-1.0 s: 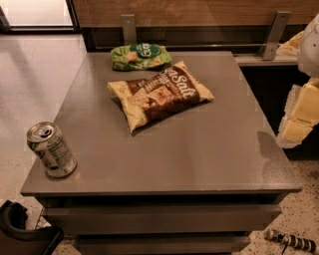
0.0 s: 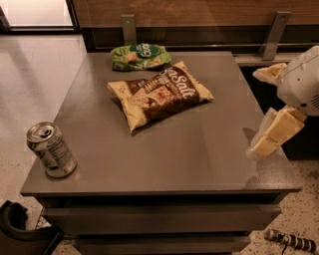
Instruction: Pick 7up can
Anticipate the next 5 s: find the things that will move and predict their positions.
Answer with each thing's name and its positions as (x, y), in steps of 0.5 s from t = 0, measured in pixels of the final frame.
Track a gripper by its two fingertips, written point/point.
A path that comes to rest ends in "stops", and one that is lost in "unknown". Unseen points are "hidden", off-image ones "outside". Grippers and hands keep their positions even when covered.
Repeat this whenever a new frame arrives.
robot gripper: (251, 154)/(254, 74) (223, 163)/(229, 84) (193, 170)/(200, 90) (175, 170)/(186, 90) (145, 172)/(160, 93) (116, 177)/(133, 100) (88, 183)/(106, 111) (70, 186)/(88, 113) (54, 190)/(72, 114) (42, 188)/(61, 119) (34, 176)/(50, 128)

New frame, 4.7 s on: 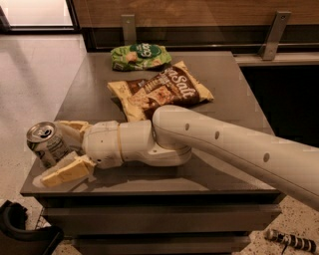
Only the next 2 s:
silver 7up can: (52, 149) (46, 153) (43, 146) (42, 133) (40, 120)
robot gripper: (36, 183)/(54, 124) (33, 173)/(48, 131) (30, 161)/(45, 125) (28, 148)/(45, 111) (26, 135)/(44, 98)

